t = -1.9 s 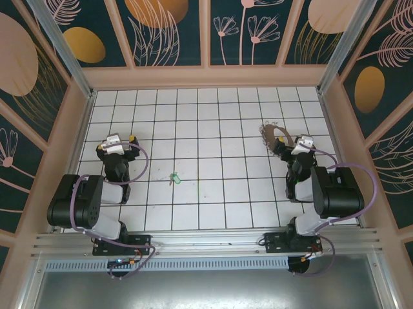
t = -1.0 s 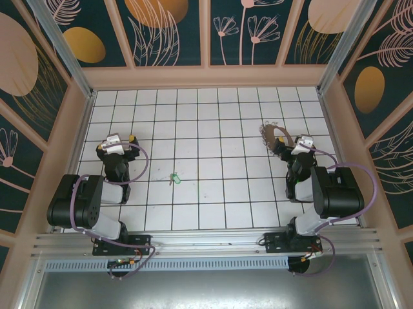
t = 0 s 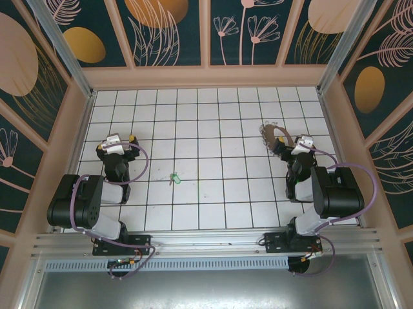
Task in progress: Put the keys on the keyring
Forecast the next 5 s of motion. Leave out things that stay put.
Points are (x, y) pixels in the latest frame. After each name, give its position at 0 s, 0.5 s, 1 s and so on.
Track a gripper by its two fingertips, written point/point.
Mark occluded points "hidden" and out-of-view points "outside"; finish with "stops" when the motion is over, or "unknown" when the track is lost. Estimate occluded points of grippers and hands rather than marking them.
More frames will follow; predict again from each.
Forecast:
metal disc with keyrings: (277, 139) (277, 139) (277, 139) (277, 139) (277, 139) (275, 143) (269, 146) (256, 149) (254, 153) (237, 156) (237, 155)
robot's left gripper: (106, 142)/(129, 137) (104, 130)/(127, 124) (140, 115)/(160, 114) (168, 129)/(185, 129) (171, 132)/(188, 133) (171, 132)/(188, 133) (169, 130)/(186, 131) (167, 131)/(184, 131) (167, 134)/(184, 134) stops
robot's right gripper: (282, 137)/(304, 142) (283, 134)/(306, 138) (275, 124)/(297, 130) (262, 133)/(277, 135) (260, 134)/(269, 134) (262, 139)/(265, 138) (260, 139)/(260, 139) (247, 137)/(247, 137) (244, 141)/(244, 141) (225, 146)/(228, 146) (227, 146)/(235, 143)

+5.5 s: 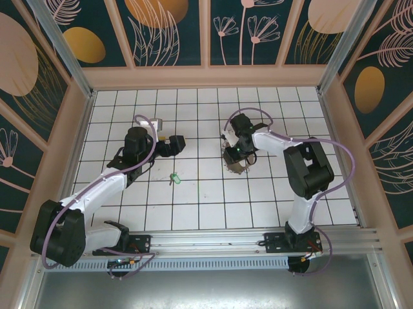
metal disc with keyrings: (237, 155) (237, 155) (237, 155) (238, 155) (236, 155) (228, 157) (219, 158) (212, 159) (211, 162) (212, 167) (210, 168)
robot's left gripper: (166, 139)/(183, 138) (166, 140)/(184, 139) (166, 140)/(184, 139) (166, 140)/(183, 139) (166, 139)/(183, 139) (165, 136)/(183, 137) (175, 136)/(187, 139) (186, 132)/(188, 137) (196, 142)/(198, 151) (204, 152)/(205, 158) (209, 157)/(209, 160)
robot's right gripper: (228, 161)/(233, 158) (226, 162)/(230, 160) (226, 163)/(229, 162) (227, 163)/(228, 162) (227, 156)/(227, 156) (225, 150)/(225, 150) (222, 152)/(222, 152) (219, 149)/(219, 149) (218, 150)/(218, 150) (218, 155)/(218, 155) (217, 159)/(217, 159)

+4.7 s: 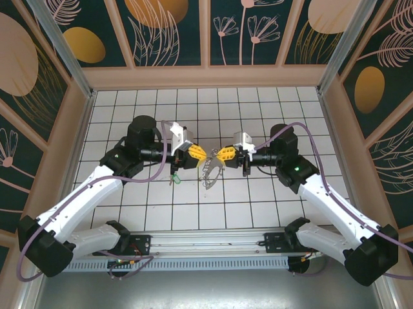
robot's left gripper: (206, 156)/(206, 158) (211, 159)/(211, 161) (213, 158)/(214, 161) (215, 158)/(215, 158) (216, 155)/(216, 155) (214, 157)/(214, 157) (213, 158)/(213, 158) stops
robot's right gripper: (217, 157)/(217, 157) (217, 160)/(217, 160) (217, 161)/(217, 161) (218, 162)/(218, 159) (225, 164)/(227, 158) (222, 160)/(224, 154) (218, 161)/(219, 154) (217, 158)/(217, 158) (220, 162)/(220, 162) (221, 162)/(221, 162) (219, 161)/(220, 157)

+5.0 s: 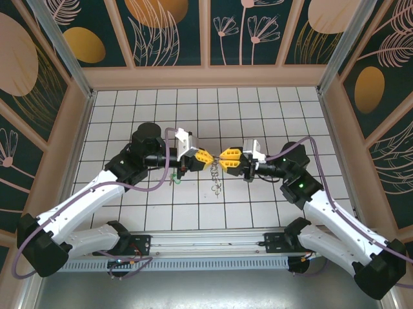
metal disc with keyrings: (216, 174) (212, 173) (210, 173) (210, 173) (213, 175) (215, 176) (213, 176) (210, 172) (208, 168) (205, 164) (208, 166)
robot's left gripper: (213, 160)/(213, 160) (211, 160)/(211, 160) (210, 159)/(210, 159) (210, 157)/(210, 160) (209, 154)/(209, 160) (209, 155)/(209, 161) (211, 156)/(211, 162) (214, 160)/(214, 161) (212, 154)/(212, 154) (204, 149)/(204, 149) (206, 153)/(206, 153)

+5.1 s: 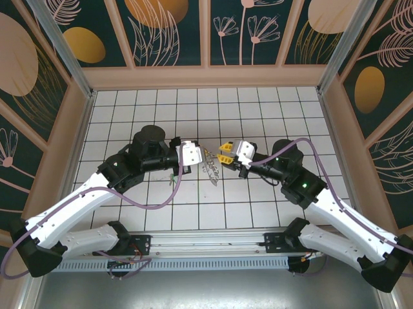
robot's left gripper: (206, 153)/(206, 153) (207, 154)/(207, 154) (208, 155)/(208, 155) (208, 154)/(208, 155) (211, 156)/(212, 161) (211, 159)/(211, 159) (207, 154)/(207, 154) (206, 156)/(206, 156) (207, 157)/(207, 157) stops
robot's right gripper: (218, 155)/(220, 149) (214, 155)/(216, 149) (211, 157)/(213, 151) (211, 155)/(211, 155) (213, 158)/(213, 158) (215, 159)/(215, 159) (215, 159)/(217, 151) (211, 158)/(212, 151) (210, 156)/(210, 156) stops

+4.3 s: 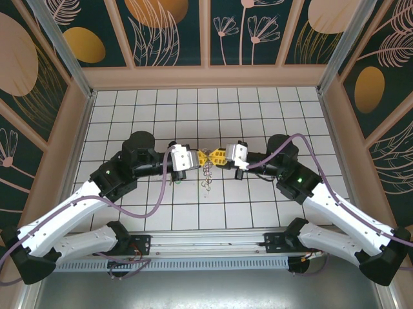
metal disc with keyrings: (206, 170) (206, 171) (206, 172) (198, 167) (184, 159) (166, 149) (153, 145) (151, 142) stops
robot's left gripper: (207, 158)/(207, 158) (208, 158)/(209, 161) (208, 160)/(208, 160) (204, 165)/(204, 165) (180, 147)/(180, 147) (154, 138)/(154, 138) (146, 135)/(146, 135) (141, 134)/(141, 134) stops
robot's right gripper: (210, 157)/(210, 157) (210, 159)/(210, 159) (209, 161)/(210, 157) (216, 157)/(223, 143) (221, 146)/(232, 138) (205, 168)/(216, 156) (182, 170)/(189, 158) (173, 173)/(177, 161) (174, 178)/(176, 169) (174, 175)/(175, 171) (175, 175)/(175, 174)

